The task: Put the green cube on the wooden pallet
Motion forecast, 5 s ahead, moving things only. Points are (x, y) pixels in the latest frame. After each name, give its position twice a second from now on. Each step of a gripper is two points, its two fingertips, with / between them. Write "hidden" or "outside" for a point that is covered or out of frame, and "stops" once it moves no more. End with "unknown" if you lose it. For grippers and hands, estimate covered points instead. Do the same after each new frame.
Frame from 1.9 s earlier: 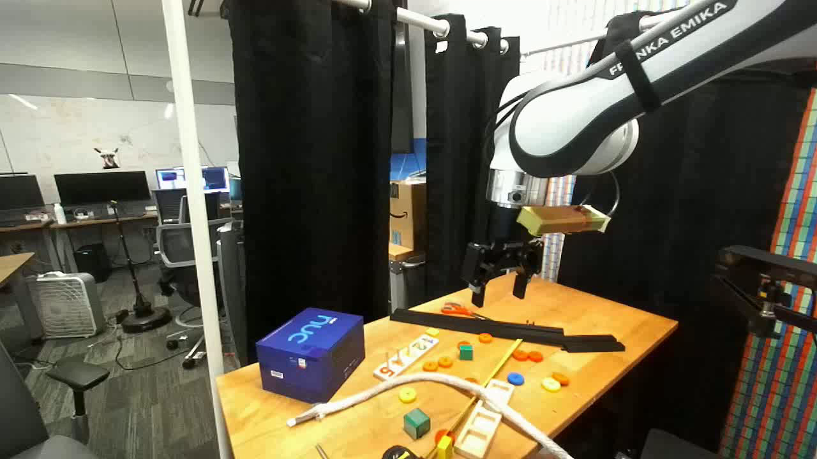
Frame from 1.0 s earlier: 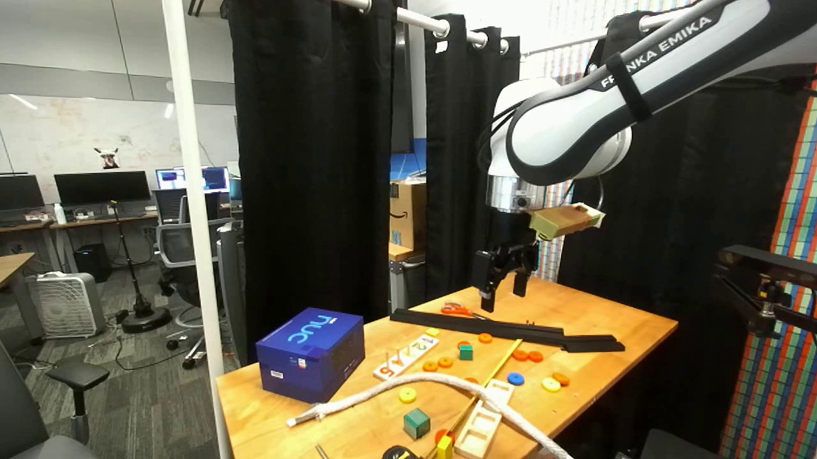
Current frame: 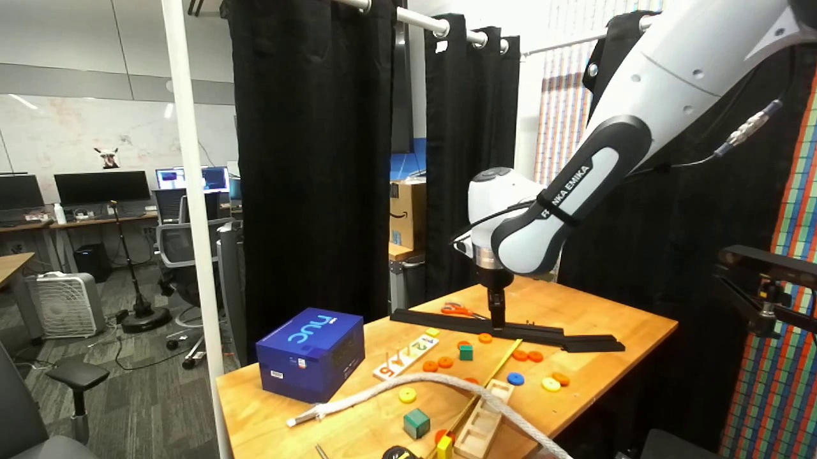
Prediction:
small green cube: (466, 353) (466, 353) (466, 353) (466, 353) (466, 353) (467, 354) (467, 354) (474, 352) (483, 355) (490, 366) (497, 377)
gripper: (495, 305)/(498, 333) (479, 322)/(481, 348) (468, 333)/(470, 356) (466, 337)/(468, 360) (466, 341)/(469, 362) (466, 345)/(468, 362) (466, 352)/(467, 358) (475, 358)/(475, 363) (490, 349)/(488, 352) (497, 364)/(493, 367) (502, 380)/(497, 383)

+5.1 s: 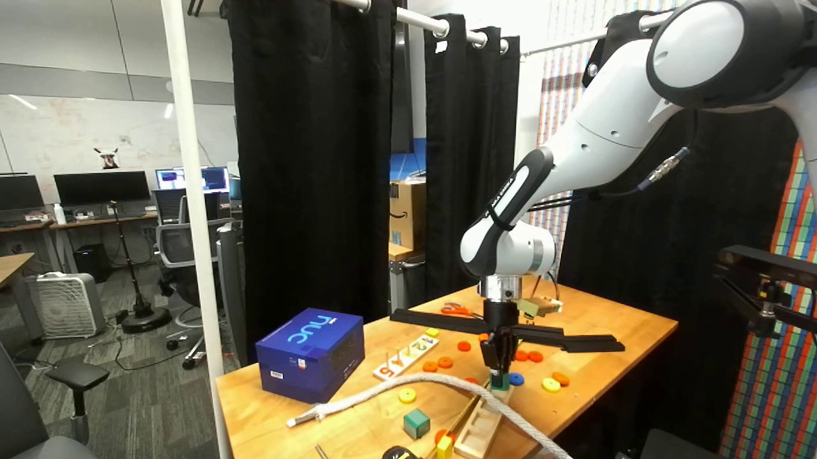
gripper: (504, 383)/(499, 386) (507, 387)/(502, 391) (505, 384)/(499, 388) (505, 384)/(500, 387) (503, 384)/(498, 387) (503, 384)/(497, 388) (509, 379)/(492, 388) (514, 365)/(492, 375) (553, 333)/(522, 342) (599, 299)/(561, 309) (615, 285)/(589, 305)

